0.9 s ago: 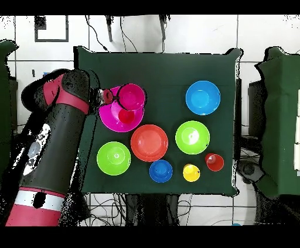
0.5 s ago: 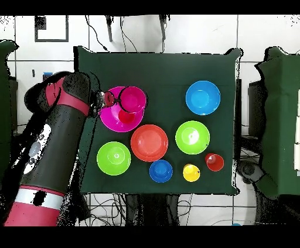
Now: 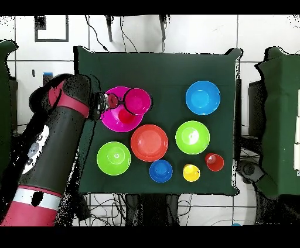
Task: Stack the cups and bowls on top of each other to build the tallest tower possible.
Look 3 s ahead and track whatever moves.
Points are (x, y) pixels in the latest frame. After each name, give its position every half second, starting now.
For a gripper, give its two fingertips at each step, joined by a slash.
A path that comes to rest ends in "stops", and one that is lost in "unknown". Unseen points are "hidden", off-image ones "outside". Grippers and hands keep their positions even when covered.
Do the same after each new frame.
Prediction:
small pink cup: (138, 102) (138, 104) (135, 105) (137, 107) (138, 109) stops
gripper: (125, 102)/(125, 102) (124, 105)/(124, 105) (122, 107)/(122, 107) (124, 109)/(124, 109) (125, 110)/(125, 110) stops

